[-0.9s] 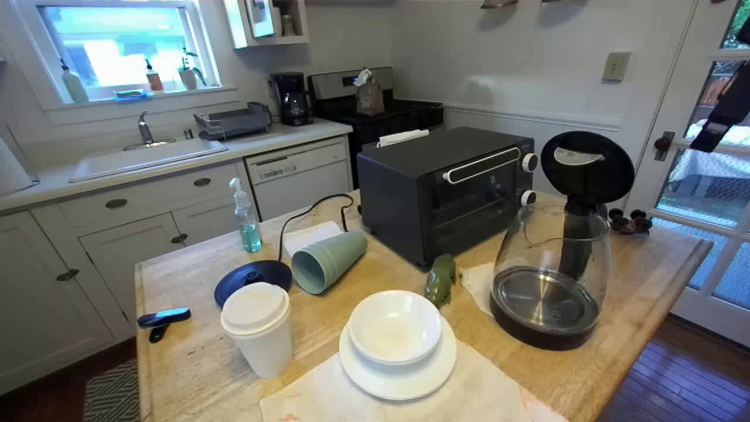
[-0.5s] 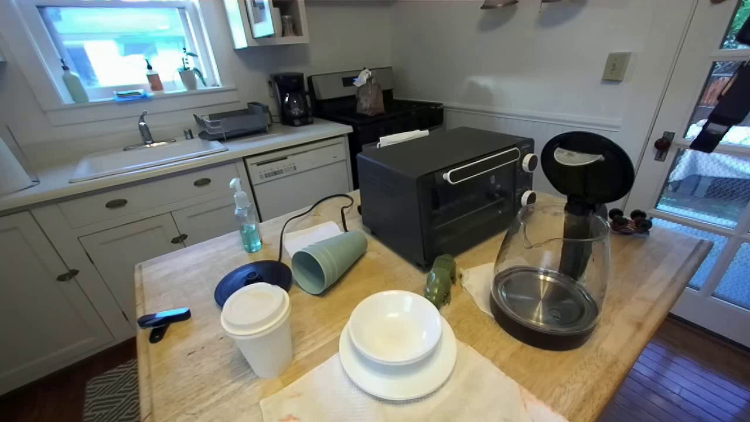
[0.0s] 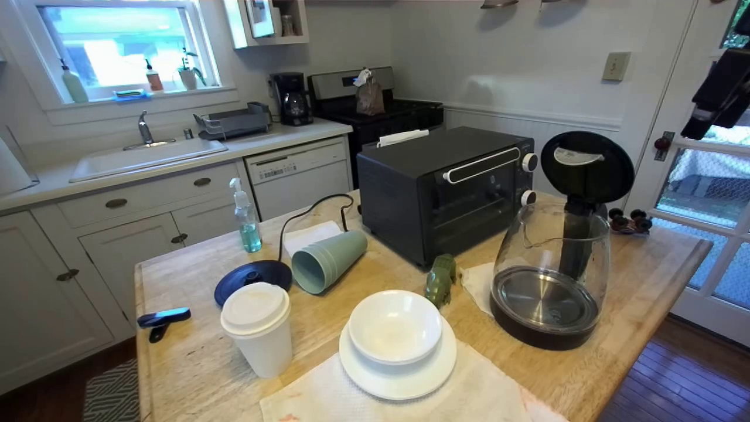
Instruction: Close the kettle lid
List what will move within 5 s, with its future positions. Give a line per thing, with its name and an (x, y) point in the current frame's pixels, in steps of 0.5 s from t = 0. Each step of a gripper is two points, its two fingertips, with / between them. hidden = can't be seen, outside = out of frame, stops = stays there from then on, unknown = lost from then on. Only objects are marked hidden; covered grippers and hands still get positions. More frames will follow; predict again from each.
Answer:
black kettle lid: (587, 168) (587, 168) (587, 168) (587, 168) (587, 168) (587, 168) (585, 171) (576, 185) (571, 195) (566, 203) (565, 208)
gripper: (720, 126)/(690, 137) (702, 134)/(652, 133) (687, 139)/(631, 133) (677, 146)/(622, 132) (644, 146)/(608, 126) (612, 142)/(603, 135) (598, 143)/(598, 142) (587, 163)/(587, 163) (582, 178)/(582, 177) (586, 194)/(585, 194) (578, 214)/(578, 214)

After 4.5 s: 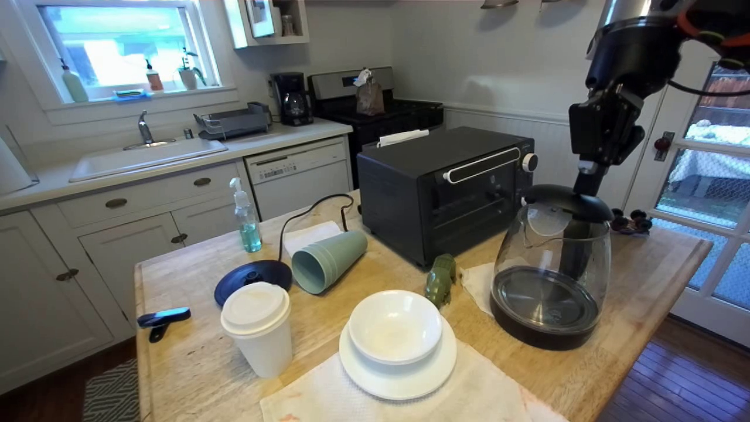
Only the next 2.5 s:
gripper: (585, 196)/(585, 196) (578, 214)/(578, 214) (578, 214)/(578, 214) (581, 182)/(566, 181) (609, 119)/(590, 127) (627, 89)/(607, 94)

